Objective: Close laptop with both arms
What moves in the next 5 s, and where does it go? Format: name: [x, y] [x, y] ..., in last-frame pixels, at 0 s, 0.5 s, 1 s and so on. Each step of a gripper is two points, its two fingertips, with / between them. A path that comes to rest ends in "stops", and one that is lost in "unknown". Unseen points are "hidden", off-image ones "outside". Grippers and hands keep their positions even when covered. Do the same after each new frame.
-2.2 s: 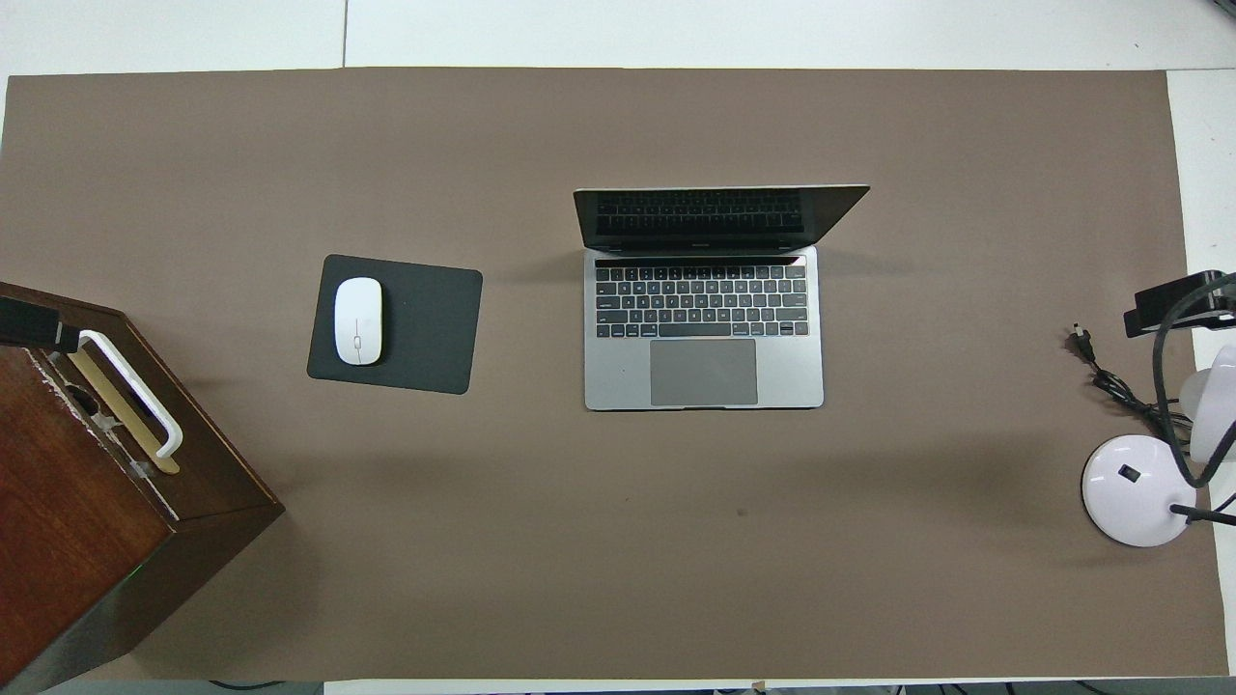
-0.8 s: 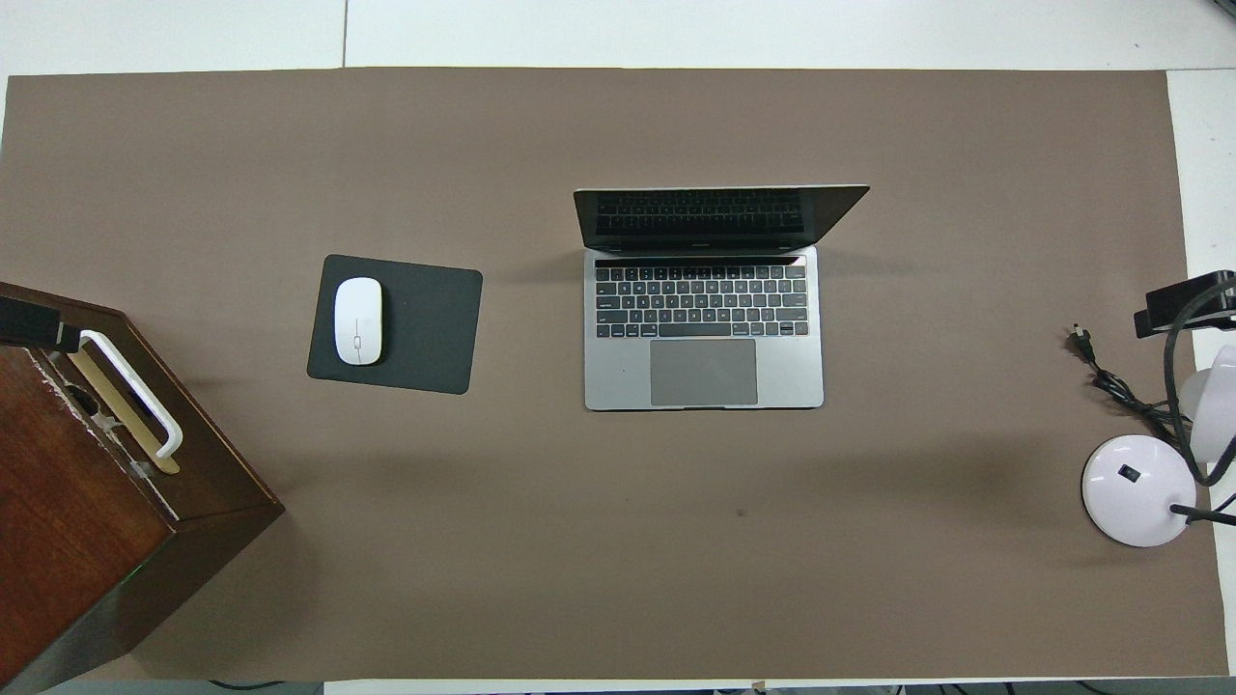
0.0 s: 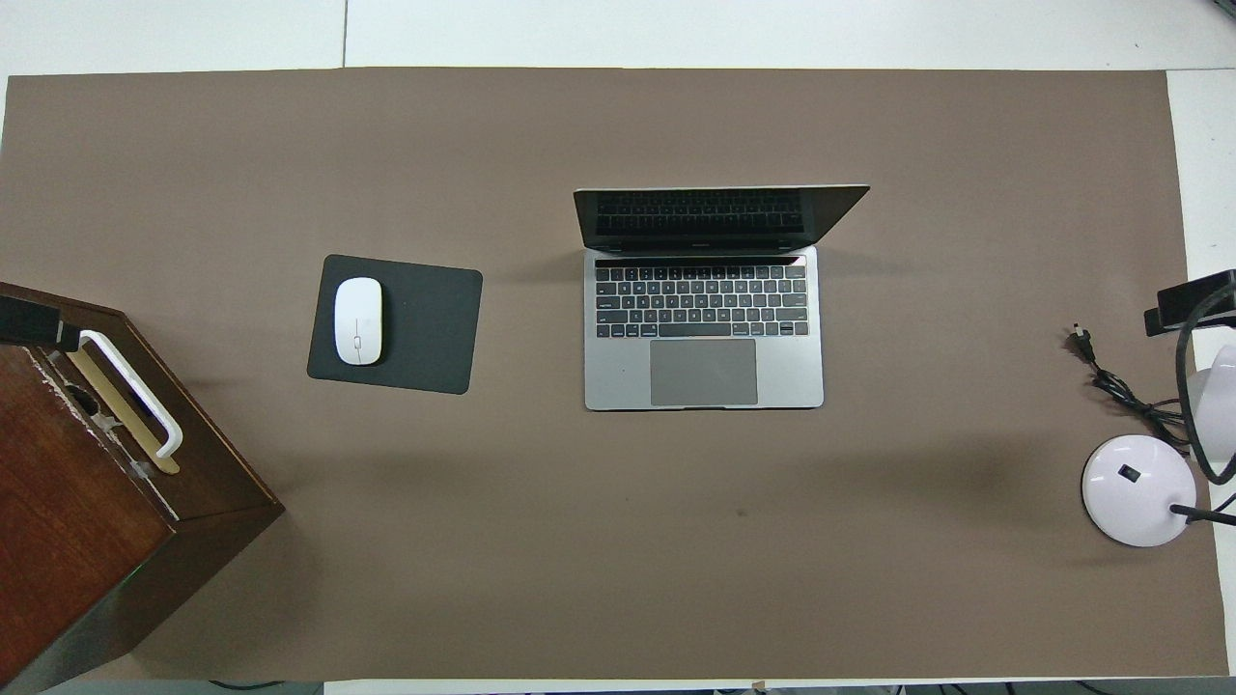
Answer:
robot's left gripper: [62, 337]/outside [36, 334]/[10, 336] [28, 329]/[27, 330] [41, 297]/[40, 297] [88, 266]/[87, 266] [179, 245]/[178, 245] [311, 261]/[311, 261] [421, 324]/[420, 323] [510, 364]/[510, 364] [561, 374]/[560, 374] [580, 375]/[580, 375]
robot's right gripper: outside/[1154, 323] outside/[1157, 308] outside/[1159, 265] outside/[1181, 201] [1171, 136]/[1170, 136] [1098, 49]/[1097, 49] outside outside [872, 23]/[871, 23] [838, 42]/[837, 42] [770, 72]/[770, 71]

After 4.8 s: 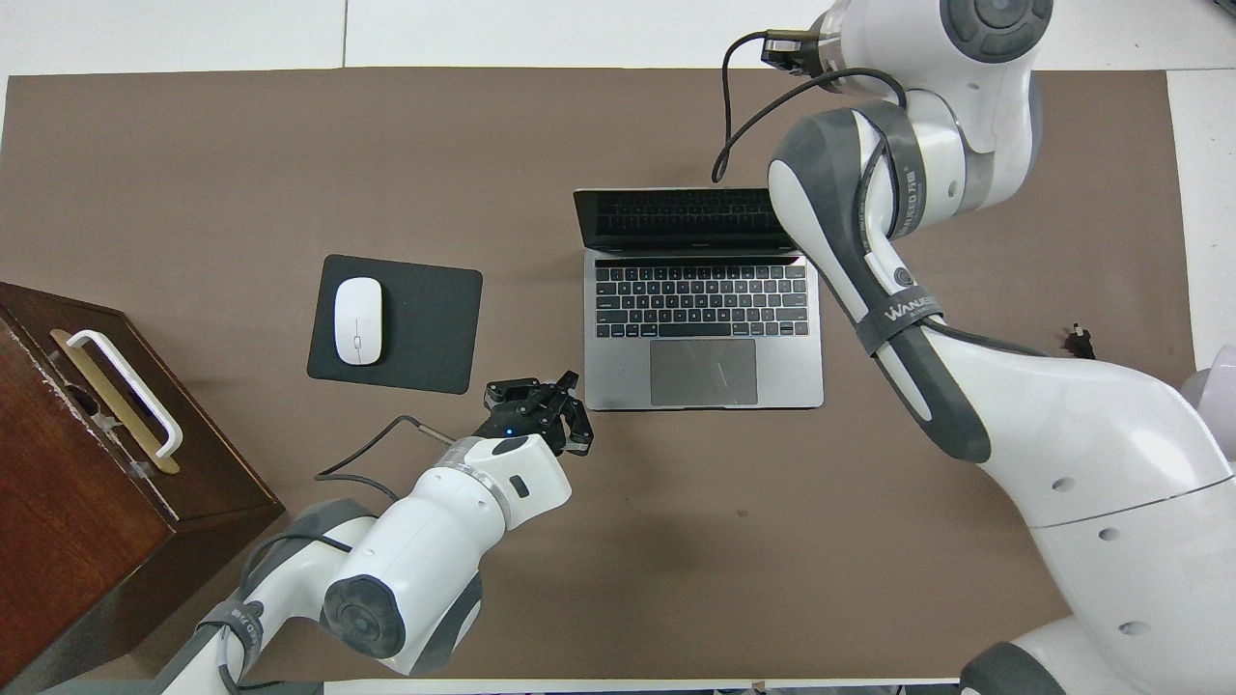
silver laptop: [707, 295] [707, 295] [707, 295] [707, 295] [707, 295] [707, 295] [705, 323] stops
robot's left gripper: [573, 374]/[573, 373] [586, 377]/[586, 377] [597, 376]/[596, 376] [598, 380]/[597, 380] [608, 385]/[607, 385] [608, 385]/[607, 385] [605, 382]/[604, 382] [595, 375]/[595, 374] stops
robot's right gripper: [792, 63]/[792, 63] [755, 81]/[754, 81] [750, 83]/[749, 83] [755, 110]/[755, 109] [731, 147]/[730, 146] [724, 170]/[723, 170] [721, 230]/[720, 230] [719, 277]/[719, 277] [721, 296]/[720, 296] stops

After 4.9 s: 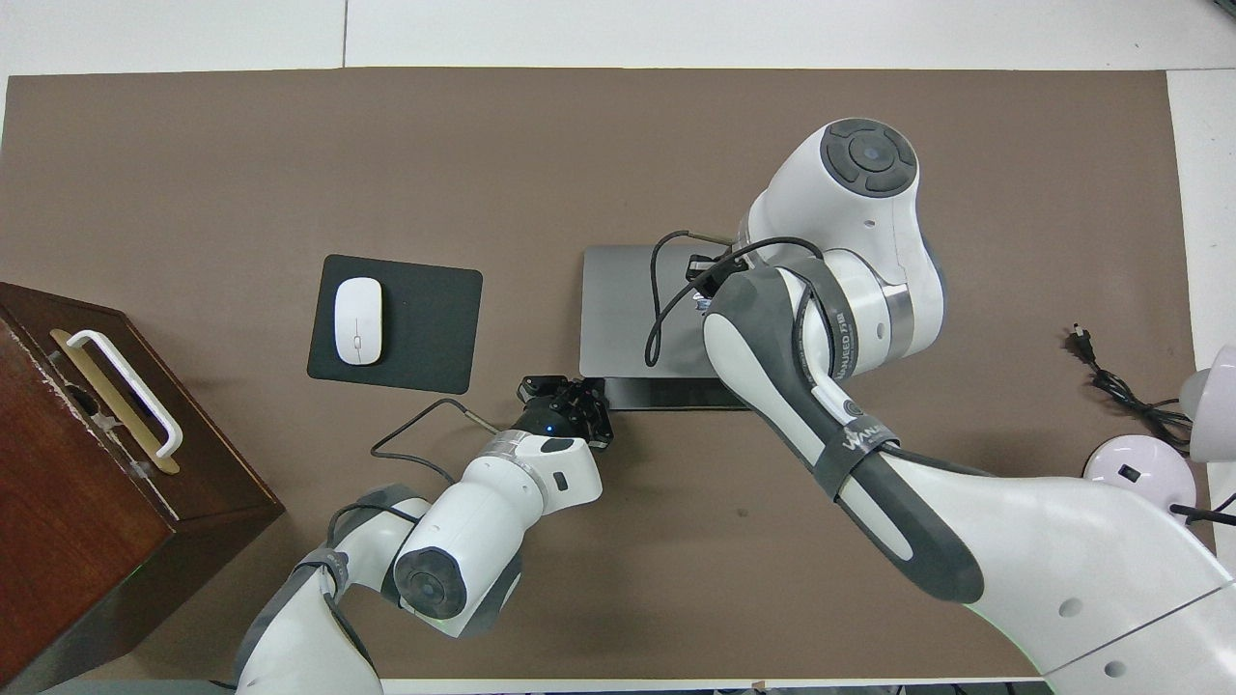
robot's left gripper: [594, 374]/[593, 373] [594, 374]/[593, 373] [594, 374]/[593, 373] [594, 374]/[593, 373] [594, 374]/[593, 373] [594, 374]/[593, 373] [594, 373]/[593, 373] [593, 373]/[592, 372] [588, 372]/[587, 372] [578, 381]/[578, 380] [570, 407]/[569, 407]
robot's right gripper: [720, 305]/[719, 305] [720, 306]/[719, 306] [719, 305]/[718, 305] [718, 306]/[717, 306] [710, 310]/[709, 310] [710, 310]/[709, 310] [732, 300]/[731, 299] [815, 262]/[814, 262] [1063, 260]/[1013, 256] [1186, 264]/[1086, 272] [1200, 299]/[1095, 304]

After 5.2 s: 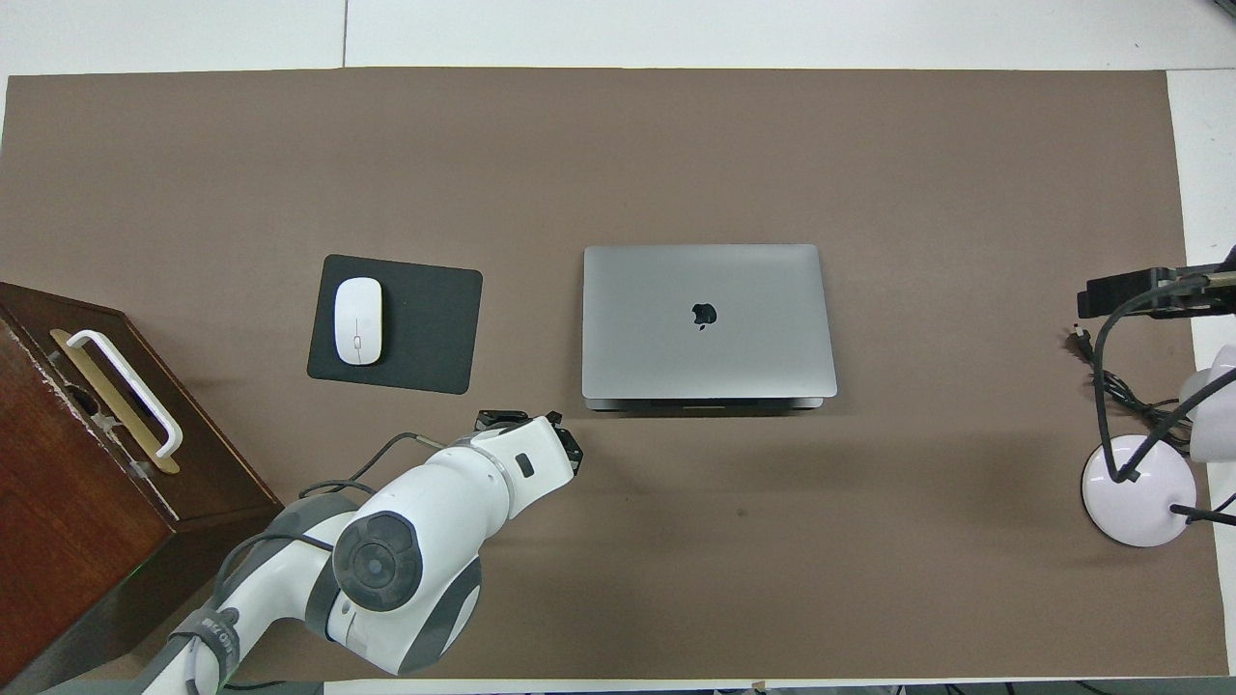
robot's left gripper: [558, 415]/[558, 415] [504, 414]/[503, 414] [397, 386]/[396, 386] [265, 375]/[265, 375] [146, 369]/[130, 366] [139, 347]/[43, 343] [103, 295]/outside [106, 280]/[2, 285] [136, 279]/[36, 284] [145, 284]/[47, 289] [144, 284]/[46, 289]
robot's right gripper: [1193, 302]/[1087, 304] [1134, 302]/[1028, 310] [1141, 304]/[1036, 311] [1140, 306]/[1035, 312] [1148, 306]/[1043, 311] stops

